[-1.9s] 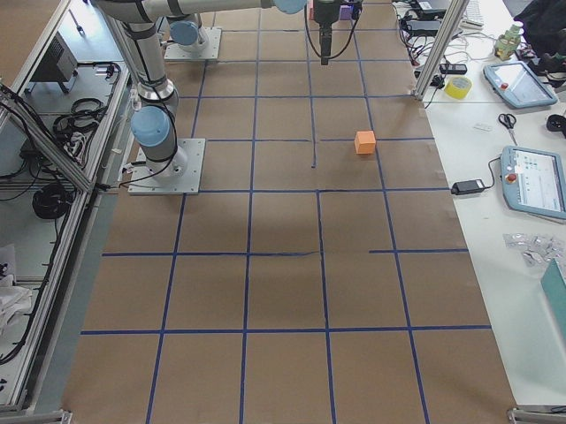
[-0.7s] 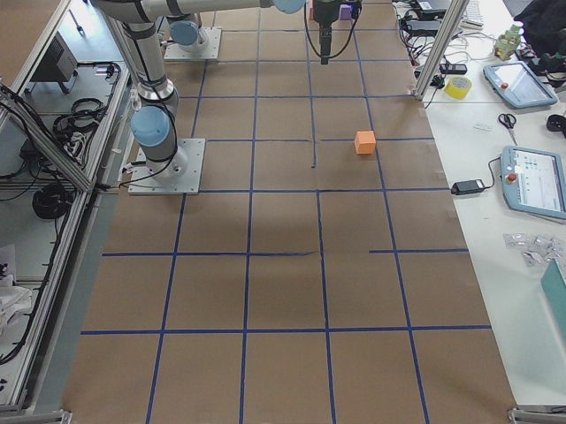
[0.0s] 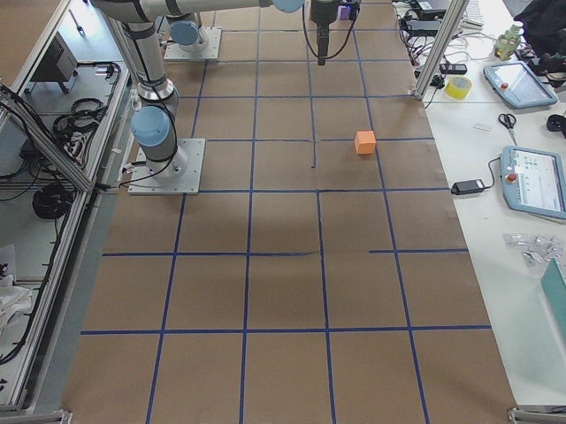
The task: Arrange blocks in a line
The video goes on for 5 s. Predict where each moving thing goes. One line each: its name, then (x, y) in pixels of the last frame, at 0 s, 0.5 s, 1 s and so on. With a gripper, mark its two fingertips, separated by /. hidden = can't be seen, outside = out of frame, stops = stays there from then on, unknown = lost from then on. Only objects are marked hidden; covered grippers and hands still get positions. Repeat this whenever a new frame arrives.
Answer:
orange cube: (365, 142) (365, 142) (365, 142) (365, 142) (365, 142) (367, 140) (369, 136) (370, 130) (361, 104) (355, 83) (354, 85)
robot's right gripper: (321, 48)/(321, 65) (321, 50)/(322, 67) (328, 64)/(328, 81) (353, 92)/(356, 109) (364, 117)/(366, 134) (363, 130)/(365, 146) (364, 135)/(365, 147) (370, 124)/(371, 134) (364, 92)/(363, 103) (352, 80)/(353, 90) (350, 82)/(352, 91)

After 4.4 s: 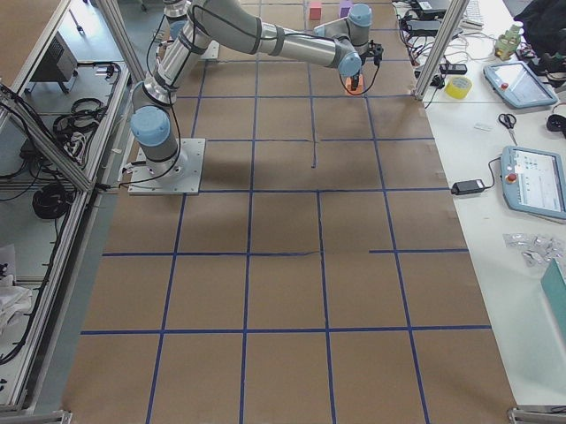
robot's left gripper: outside outside outside outside outside outside outside (347, 24)/(348, 31) (352, 55)/(354, 65) (355, 65)/(360, 75) (352, 74)/(355, 87)
robot's right gripper: (354, 82)/(354, 92) (350, 80)/(352, 89) (352, 82)/(354, 91) (351, 82)/(353, 91) (352, 76)/(354, 90) (353, 55)/(354, 71) (354, 46)/(356, 64) (339, 47)/(343, 66) (322, 56)/(324, 74) (317, 58)/(317, 76) (305, 55)/(304, 73)

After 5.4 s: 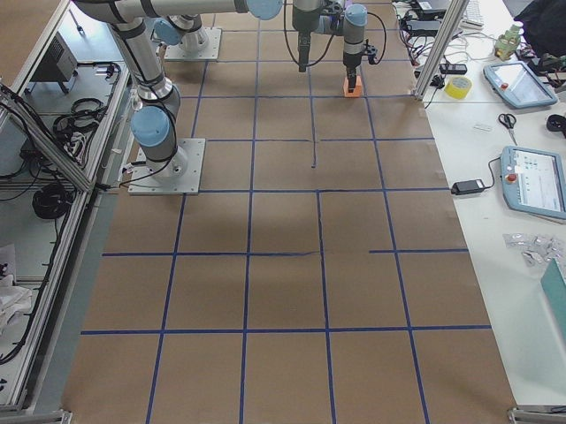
orange cube: (353, 87) (355, 59) (357, 31) (352, 14) (340, 7) (335, 4) (335, 4) (333, 6) (331, 9) stops
robot's left gripper: (350, 78)/(352, 91) (351, 81)/(352, 89) (359, 46)/(361, 53) (349, 2)/(352, 7) outside outside/(335, 2) outside/(337, 4) outside/(335, 3) outside/(334, 4) (331, 3)/(332, 7) (330, 5)/(330, 10)

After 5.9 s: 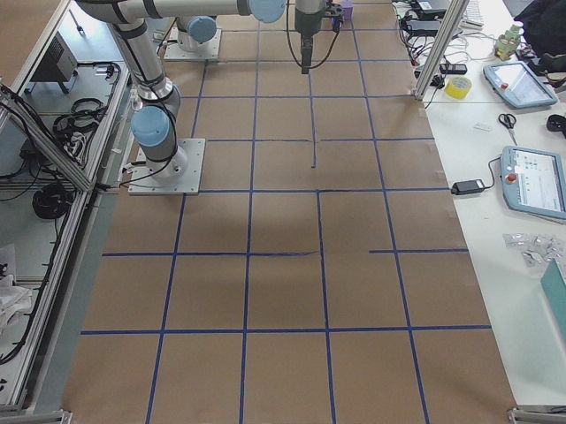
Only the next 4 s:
robot's left gripper: (329, 7)/(330, 12) (329, 8)/(329, 13) (328, 6)/(329, 13) outside/(330, 7) outside outside outside outside outside

